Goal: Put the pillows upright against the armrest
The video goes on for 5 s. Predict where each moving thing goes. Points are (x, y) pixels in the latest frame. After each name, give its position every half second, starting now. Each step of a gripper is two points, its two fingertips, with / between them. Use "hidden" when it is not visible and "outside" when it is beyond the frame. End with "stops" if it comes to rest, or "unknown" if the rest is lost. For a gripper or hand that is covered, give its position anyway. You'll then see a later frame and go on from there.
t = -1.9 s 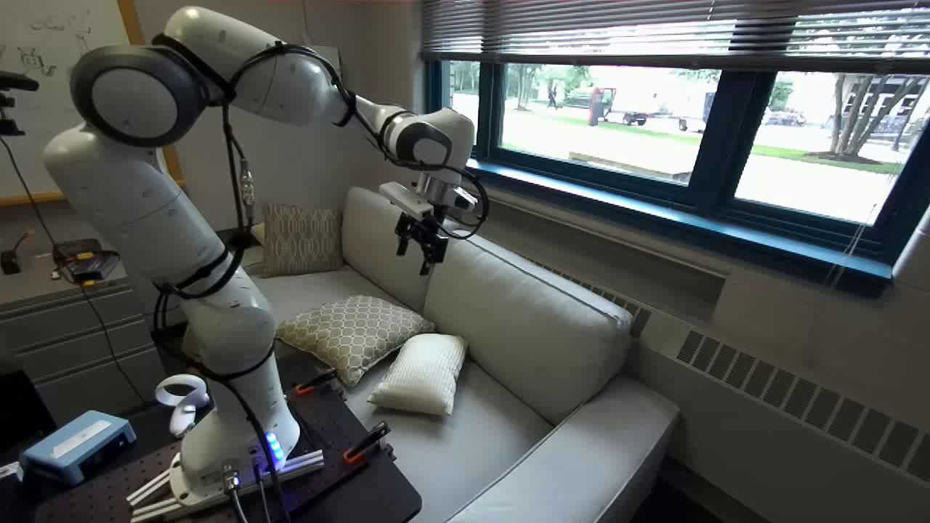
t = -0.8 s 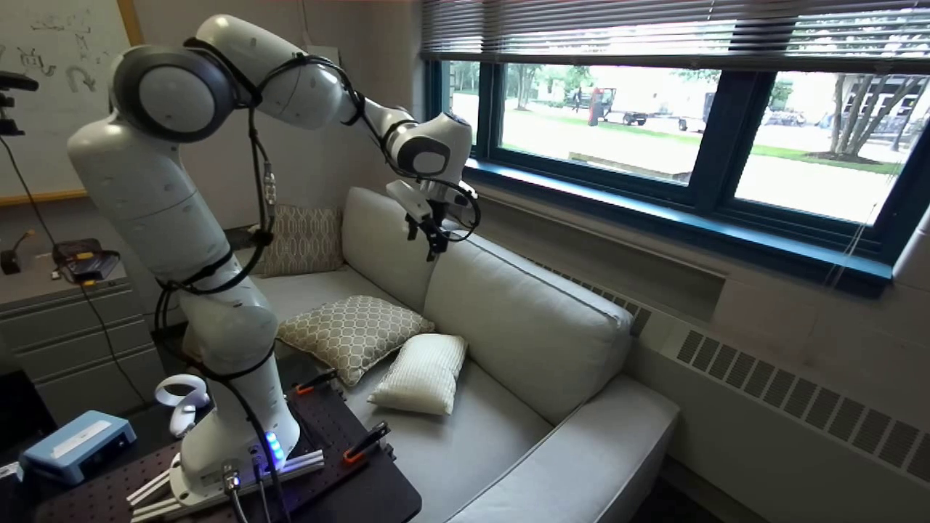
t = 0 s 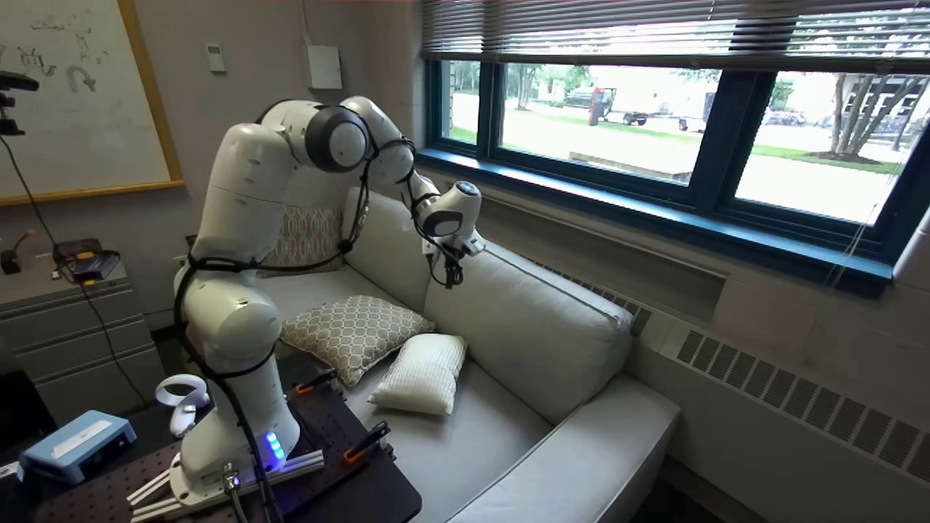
small white pillow: (421, 373) (421, 373) (421, 373) (421, 373) (421, 373) (421, 373) (420, 374) (416, 376) (411, 377) (405, 373) (402, 367)
gripper: (449, 288)/(448, 269) (459, 325)/(463, 307) (455, 351)/(461, 333) (467, 377)/(471, 355) (489, 385)/(490, 364) (490, 384)/(491, 363) (463, 381)/(464, 360) (431, 402)/(433, 380) (420, 403)/(424, 381) (406, 384)/(408, 369) (388, 349)/(388, 347)

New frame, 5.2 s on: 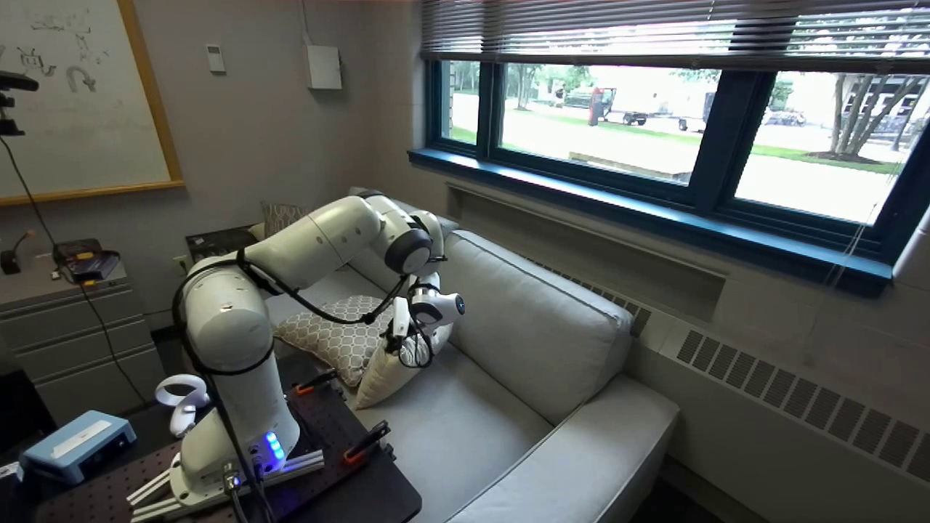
small white pillow: (401, 365) (427, 379) (421, 379) (421, 379) (421, 379) (420, 378) (422, 378) (424, 377) stops
gripper: (382, 339)/(382, 338) (376, 327)/(376, 325) (397, 356)/(397, 347) (398, 384)/(398, 366) (389, 394)/(387, 378) (383, 397)/(379, 383) (373, 396)/(367, 383) (399, 396)/(392, 384) (391, 395)/(383, 384) (395, 392)/(391, 388) (401, 382)/(399, 380)

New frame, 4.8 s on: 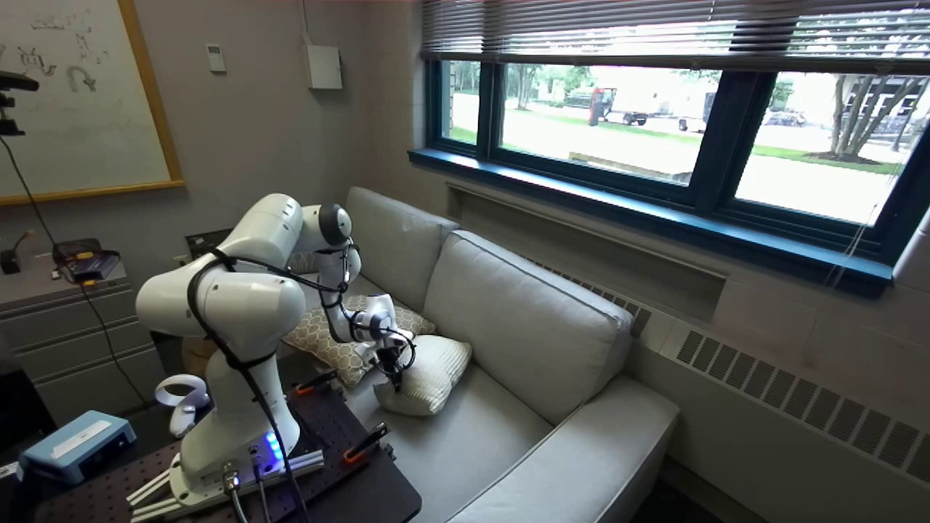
small white pillow: (426, 375) (429, 367) (429, 353) (448, 359) (464, 372) (474, 395) (491, 410) (494, 417) (488, 418) (482, 420) (481, 430)
gripper: (398, 388)/(397, 386) (404, 368)/(403, 365) (408, 339)/(407, 335) (427, 323)/(427, 319) (458, 364)/(460, 360) (468, 397)/(471, 394) (477, 410)/(481, 408) (484, 425)/(488, 422) (472, 408)/(474, 404) (467, 405)/(469, 401) (463, 427)/(465, 423)

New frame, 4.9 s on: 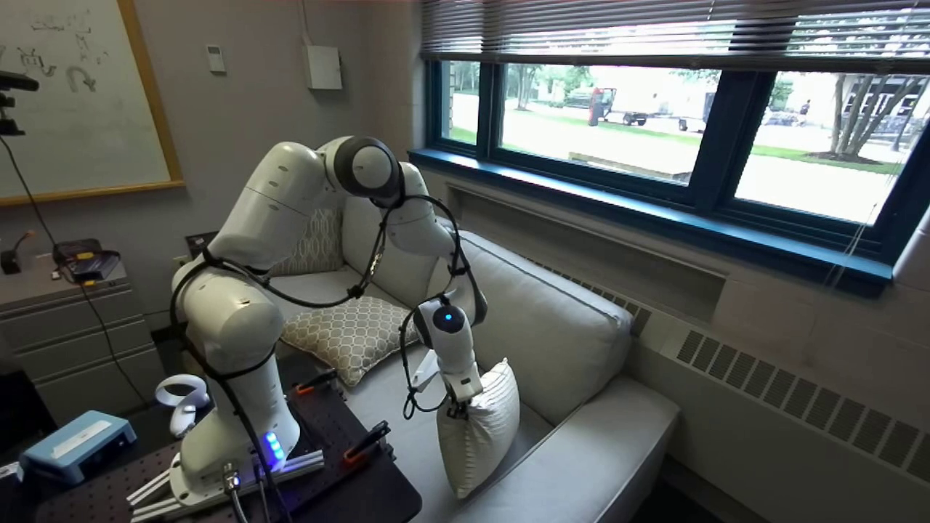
small white pillow: (480, 427) (484, 437) (493, 440) (501, 442) (503, 444) (487, 446) (465, 444) (435, 416) (446, 429) stops
gripper: (464, 418)/(466, 414) (472, 443)/(475, 439) (485, 447)/(489, 444) (493, 466)/(497, 464) (487, 471)/(504, 466) (478, 472)/(512, 463) (480, 481)/(516, 471) (481, 472)/(516, 461) (470, 398)/(494, 380) (425, 355)/(439, 336) (422, 357)/(434, 340)

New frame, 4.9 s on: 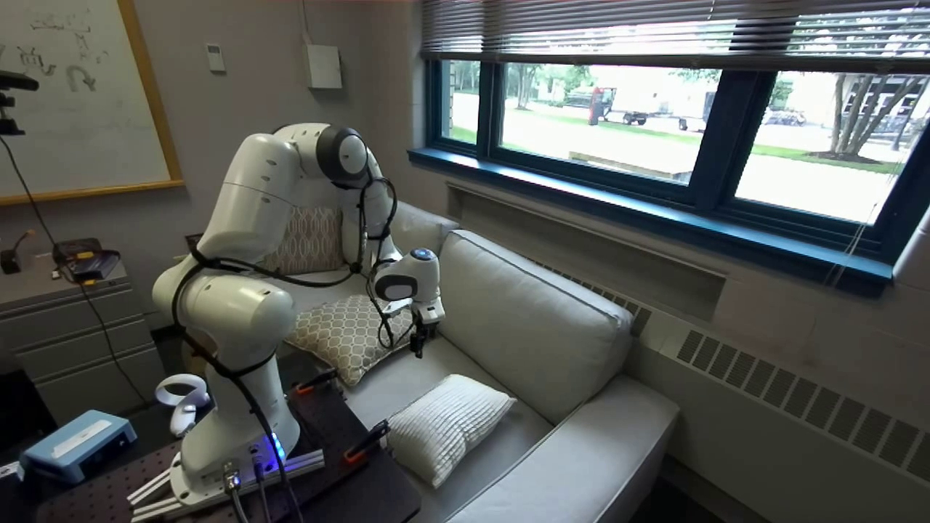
small white pillow: (446, 427) (446, 427) (446, 427) (446, 427) (446, 427) (449, 428) (460, 429) (474, 429) (486, 437) (499, 446) (508, 444)
gripper: (419, 356)/(431, 338) (428, 369)/(434, 354) (425, 383)/(423, 374) (430, 375)/(425, 372) (431, 381)/(424, 378) (445, 396)/(436, 396) (473, 389)/(467, 393) (493, 388)/(492, 389) (511, 403)/(511, 403) (535, 424)/(535, 422) (541, 433)/(542, 430)

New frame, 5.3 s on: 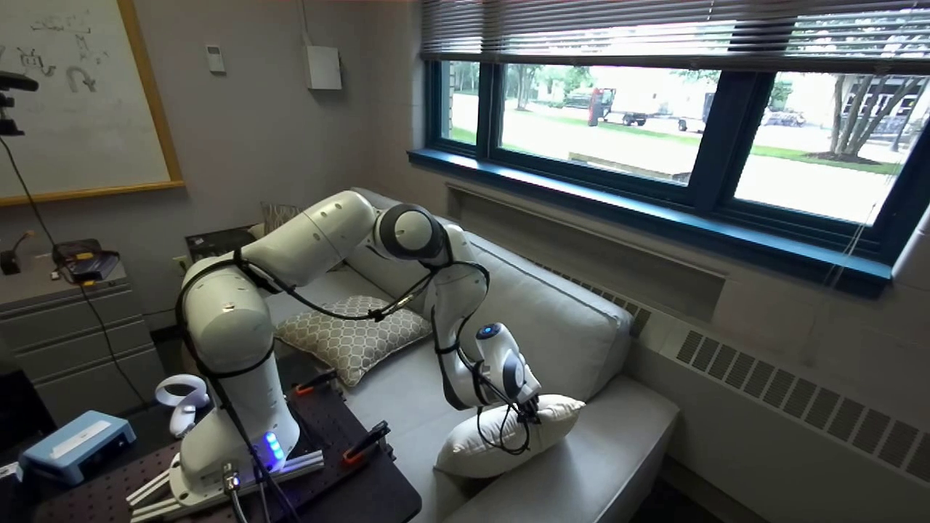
small white pillow: (507, 437) (510, 414) (515, 421) (515, 426) stops
gripper: (538, 422)/(539, 419) (537, 391)/(537, 388) (538, 401)/(539, 398) (573, 430)/(573, 427) (583, 442)/(582, 439) (585, 432)/(585, 429) (594, 404)/(593, 401) (572, 347)/(571, 344) (497, 316)/(495, 307) (409, 318)/(405, 298) (369, 318)/(369, 296)

